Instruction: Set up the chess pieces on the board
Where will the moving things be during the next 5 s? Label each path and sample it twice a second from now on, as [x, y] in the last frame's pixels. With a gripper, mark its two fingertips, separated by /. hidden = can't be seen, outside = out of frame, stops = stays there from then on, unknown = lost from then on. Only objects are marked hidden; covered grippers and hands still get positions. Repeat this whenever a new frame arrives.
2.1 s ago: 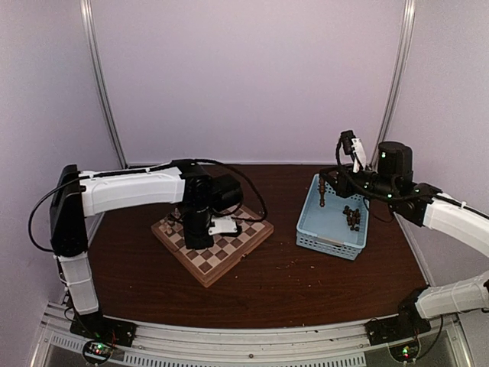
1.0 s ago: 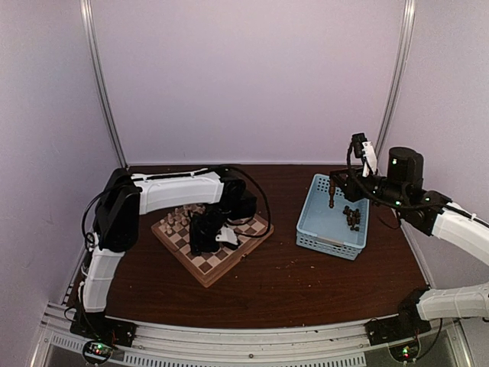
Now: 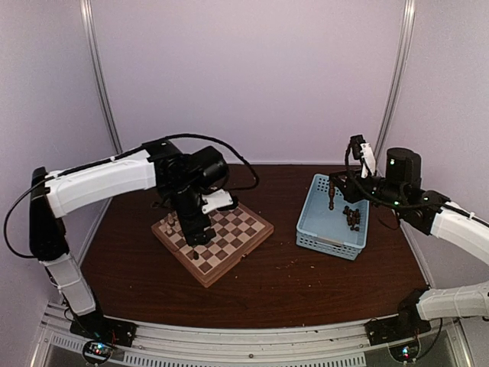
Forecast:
slender dark chess piece: [332, 203] [325, 212] [327, 217] [329, 218] [329, 220] [329, 221] [329, 222] [329, 222] [329, 222] [319, 203] [309, 181]
stout dark chess piece: [332, 190] [325, 199] [327, 205] [329, 207] [329, 209] [328, 211] [328, 211] [328, 211] [328, 211] [322, 191] [315, 167]
robot's left gripper: [193, 213]/[205, 243] [175, 223]/[195, 231] [186, 241]/[202, 245] [190, 251]/[201, 254] [190, 254]/[198, 256] [193, 252]/[201, 254] [194, 253]/[197, 254] [196, 255]/[199, 256] [192, 255]/[206, 260] [199, 231]/[218, 238] [259, 196]/[273, 203]
robot's right gripper: [330, 176]/[332, 176] [323, 185]/[324, 185] [326, 195]/[328, 195] [328, 195]/[330, 195] [328, 196]/[329, 196] [327, 198]/[328, 198] [327, 199]/[328, 199] [327, 198]/[328, 198] [327, 198]/[328, 198] [330, 187]/[332, 187] [325, 151]/[326, 152]

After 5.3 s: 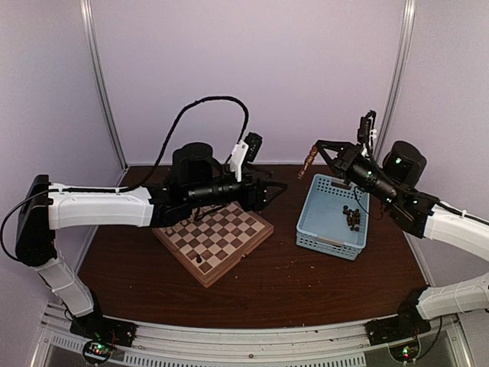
slender dark chess piece: [303, 170] [297, 157] [290, 156] [287, 158] [276, 176] [253, 211] [232, 250] [227, 248] stops
stout dark chess piece: [312, 154] [307, 144] [300, 144] [298, 144] [308, 154] [315, 175] [313, 199] hidden hidden hidden hidden
robot's left gripper: [274, 174]/[287, 187] [280, 157]/[292, 173] [280, 155]/[288, 167] [282, 162]/[284, 165] [274, 178]/[276, 180] [245, 223]/[247, 226] [229, 250]/[231, 252] [223, 245]/[225, 247] [226, 243]/[227, 245] [221, 235]/[231, 248] [205, 191]/[229, 211]
robot's right gripper: [317, 144]/[317, 145] [312, 133]/[312, 134] [304, 135]/[304, 136] [303, 135]/[303, 136] [312, 140]/[313, 141] [315, 177]/[316, 176] [314, 190]/[315, 189] [311, 198]/[313, 198] stops

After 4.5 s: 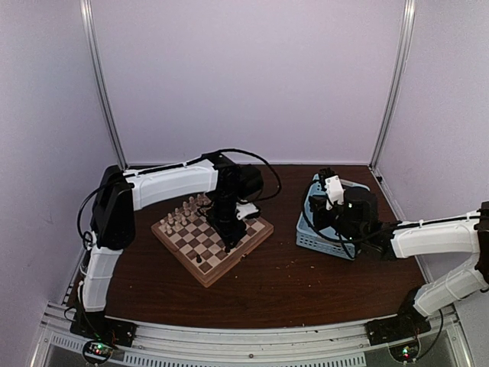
stout dark chess piece: hidden hidden hidden [258, 222] [248, 222] [245, 214] [240, 222] [240, 227] stops
robot's left gripper: [221, 234]/[232, 247] [204, 190]/[229, 209] [225, 193]/[243, 206] [226, 192]/[242, 205] [215, 201]/[227, 211] [218, 206]/[228, 212] [205, 202]/[217, 207] [203, 205]/[216, 210] [203, 207]/[218, 214] [214, 203]/[228, 210] [235, 215]/[245, 221]
robot's right gripper: [311, 199]/[313, 198] [310, 200]/[312, 199] [293, 206]/[294, 205] [260, 213]/[261, 212] [244, 216]/[245, 215] [242, 207]/[243, 206] [237, 214]/[238, 213] [236, 217]/[241, 213] [242, 196]/[248, 191] [295, 193]/[304, 189] [309, 198]/[319, 195]

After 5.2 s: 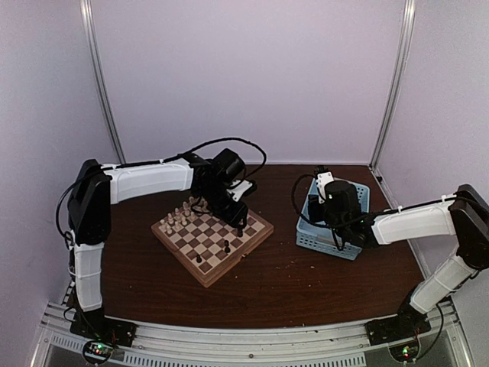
stout dark chess piece: [240, 231] [240, 231] [240, 231] [235, 224] [214, 229] [210, 241] [213, 253] [214, 258] stops
robot's left gripper: [235, 221]/[245, 227] [234, 223]/[242, 228] [236, 229]/[241, 231] [235, 223]/[237, 224] [209, 218]/[212, 220] [204, 241]/[207, 242] [210, 249]/[212, 250] [211, 254]/[214, 255] [208, 252]/[218, 258] [192, 210]/[216, 223] [181, 196]/[208, 207]
robot's right gripper: [310, 197]/[320, 195] [310, 197]/[320, 195] [310, 198]/[320, 195] [310, 196]/[320, 194] [310, 197]/[320, 195] [310, 197]/[320, 195] [309, 198]/[319, 195] [309, 198]/[319, 196] [309, 198]/[319, 196] [310, 198]/[320, 195] [343, 183]/[351, 183]

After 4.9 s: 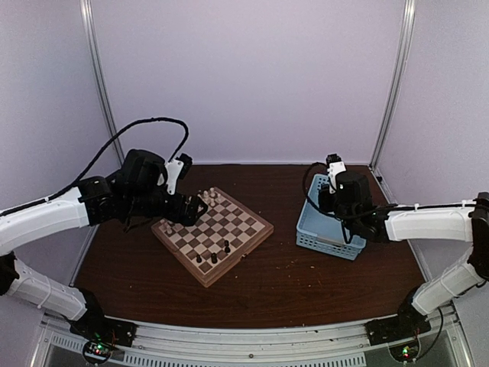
dark chess pawn: hidden [346, 210] [346, 210] [346, 210] [346, 210] hidden hidden [309, 196] [278, 209] [252, 216] [248, 223]
robot's left gripper: [180, 197]/[207, 208] [184, 194]/[209, 209] [187, 196]/[212, 212] [188, 198]/[213, 214] [188, 199]/[213, 216] [188, 199]/[213, 216] [191, 202]/[215, 218] [220, 200]/[237, 223] [250, 199]/[256, 228] [218, 171]/[236, 197] [205, 187]/[224, 210]
robot's right gripper: [323, 186]/[332, 185] [349, 195]/[355, 196] [342, 206]/[346, 207] [344, 211]/[349, 212] [344, 210]/[348, 211] [347, 206]/[349, 206] [338, 193]/[341, 194] [312, 201]/[314, 201] [280, 213]/[282, 214] [254, 221]/[256, 221] [250, 227]/[254, 228]

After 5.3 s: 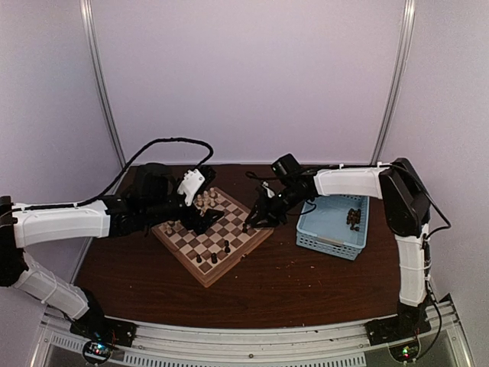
dark chess pawn: [244, 228] [244, 228] [244, 228] [244, 228] [244, 228] [244, 228] [244, 228] [245, 228] [245, 226] [230, 221] [207, 224]
robot's left gripper: [203, 191]/[222, 213] [207, 185]/[228, 204] [221, 193]/[240, 207] [232, 207]/[247, 215] [237, 215]/[251, 223] [241, 221]/[249, 226] [241, 222]/[249, 226] [241, 225]/[249, 230] [243, 222]/[246, 224] [222, 224]/[225, 226] [202, 229]/[205, 231]
robot's right gripper: [247, 223]/[252, 226] [278, 187]/[286, 188] [312, 196]/[322, 194] [318, 193]/[329, 191] stops

